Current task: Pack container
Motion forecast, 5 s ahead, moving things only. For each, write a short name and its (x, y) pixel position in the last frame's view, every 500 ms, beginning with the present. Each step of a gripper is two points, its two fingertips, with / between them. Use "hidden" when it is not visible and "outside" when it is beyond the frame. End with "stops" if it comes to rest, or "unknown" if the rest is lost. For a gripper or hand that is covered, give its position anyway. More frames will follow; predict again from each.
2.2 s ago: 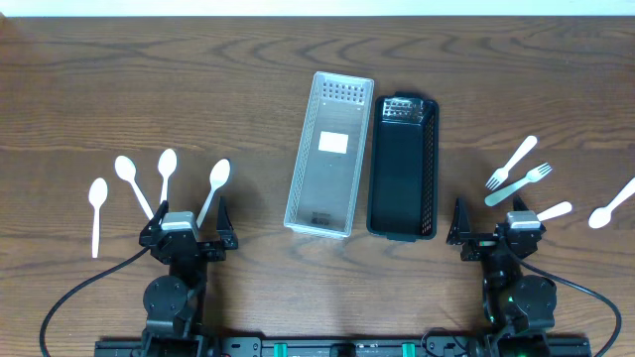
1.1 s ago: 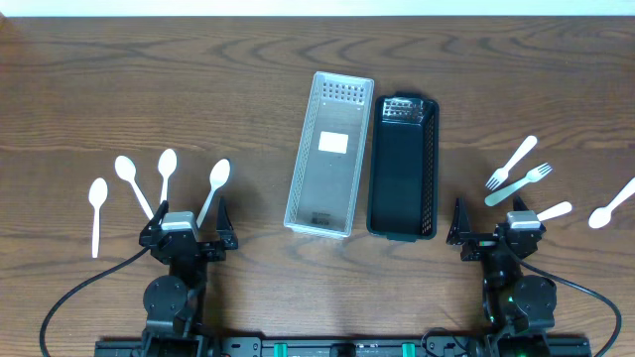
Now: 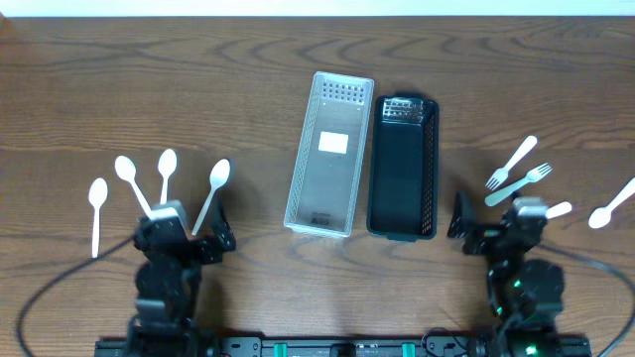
clear plastic basket: (330, 154) (330, 154) (330, 154) (326, 154) (319, 156) (318, 156) (311, 156) stops
black plastic basket: (404, 167) (404, 167) (403, 167) (398, 167) (393, 168) (389, 168) (375, 170) stops
robot's left gripper: (169, 210)/(219, 202) (155, 164)/(211, 155) (167, 165)/(219, 157) stops
robot's right gripper: (459, 195)/(509, 195) (482, 118)/(533, 126) (457, 123)/(472, 123) (427, 137)/(439, 135) (431, 151)/(441, 151) (430, 182)/(439, 183) (406, 174)/(417, 175) (461, 129)/(480, 132) (520, 91)/(566, 118) (492, 142)/(530, 169) (483, 149)/(520, 175)

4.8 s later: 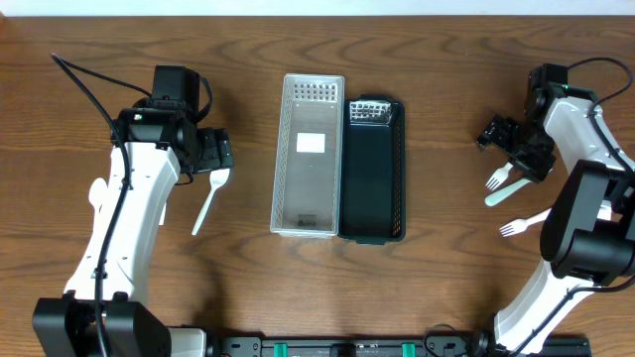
white plastic fork: (512, 164) (512, 164) (512, 164) (512, 164) (507, 160) (506, 161) (430, 112) (377, 160) (378, 171) stops
robot's right gripper: (485, 149)/(523, 175) (481, 150)/(517, 175) (477, 159)/(514, 184) (484, 164)/(506, 179) (490, 169)/(500, 176) (490, 170)/(498, 176) (408, 120)/(418, 121) (370, 176)/(383, 178) (375, 122)/(405, 127) (524, 129)/(551, 160) (510, 174)/(534, 204)

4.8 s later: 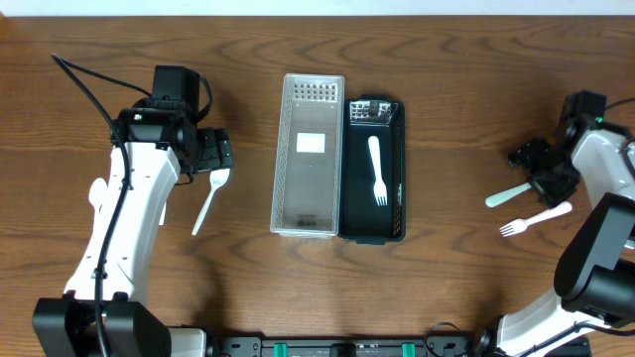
mint green plastic fork: (521, 188) (521, 188) (521, 188) (521, 188) (515, 180) (491, 164) (411, 133) (395, 146) (380, 158) (367, 168) (367, 168)
robot's right gripper: (515, 168)/(539, 198) (509, 174)/(532, 204) (515, 180)/(526, 195) (517, 184)/(523, 192) (519, 186)/(521, 189) (501, 148)/(503, 149) (397, 135)/(401, 135) (369, 165)/(385, 165) (460, 116)/(482, 129) (541, 166)/(567, 210) (503, 200)/(530, 238)

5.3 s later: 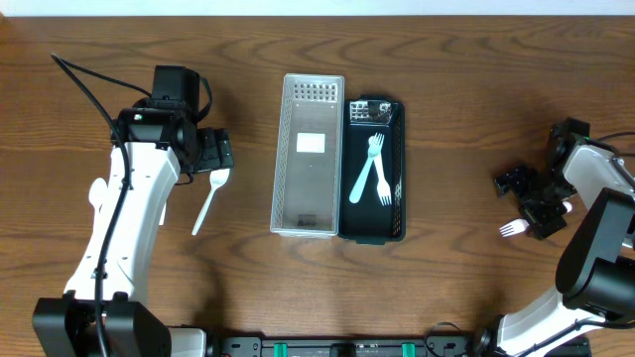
mint green plastic fork: (367, 168) (367, 168) (367, 168) (367, 168) (367, 168) (367, 168) (367, 168) (362, 167) (354, 166) stops
white plastic fork: (536, 219) (535, 218) (533, 215) (531, 211) (529, 205) (460, 138) (389, 126) (371, 155) (366, 160) stops
robot's right gripper: (503, 197)/(530, 234) (500, 199)/(525, 234) (504, 211)/(516, 227) (506, 214)/(514, 225) (507, 214)/(514, 222) (451, 124)/(461, 129) (373, 163)/(383, 163) (363, 166)/(394, 167) (551, 105)/(586, 139) (598, 176)/(632, 216) (585, 201)/(619, 236)

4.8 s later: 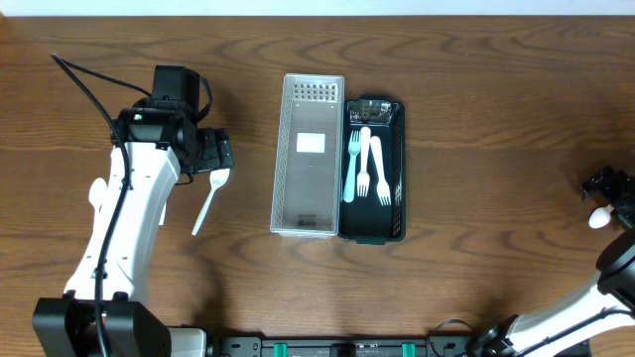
wide-handled white spoon: (614, 202) (614, 202) (614, 202) (614, 202) (601, 185) (584, 163) (568, 142) (415, 127) (386, 151) (388, 161) (388, 161)
robot's left gripper: (167, 163)/(219, 155) (167, 163)/(219, 155) (167, 163)/(219, 155) (167, 163)/(219, 155) (167, 163)/(219, 155) (167, 163)/(219, 155) (167, 163)/(219, 155) (167, 163)/(219, 155) (167, 163)/(219, 155) (165, 176)/(217, 171) (169, 167)/(221, 166)
robot's right gripper: (588, 199)/(623, 234) (587, 196)/(621, 230) (587, 194)/(622, 227) (584, 191)/(617, 225) (590, 201)/(606, 217) (589, 206)/(600, 217) (552, 150)/(566, 158) (404, 137)/(420, 139) (373, 170)/(390, 170) (374, 134)/(404, 133) (493, 113)/(527, 127)

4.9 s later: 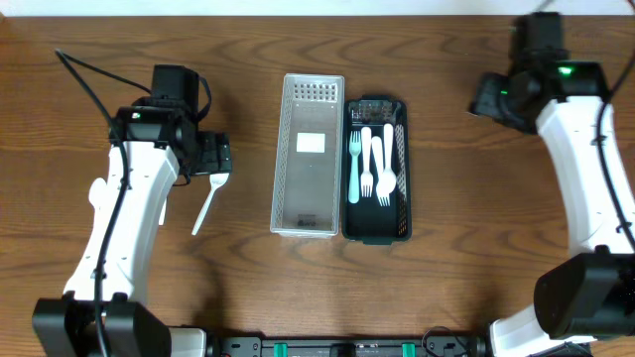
thin-handled white spoon: (212, 193) (212, 193) (212, 193) (212, 193) (212, 193) (234, 173) (256, 153) (290, 157) (315, 172) stops
robot's left gripper: (166, 163)/(218, 160) (184, 182)/(229, 185) (192, 194)/(234, 201) (193, 197)/(235, 204) (204, 199)/(223, 202) (213, 200)/(214, 200) (226, 163)/(227, 163) (313, 155)/(314, 156) (304, 165)/(325, 170) (138, 133)/(194, 120) (131, 181)/(176, 169)
robot's right gripper: (478, 103)/(512, 115) (489, 145)/(522, 158) stops

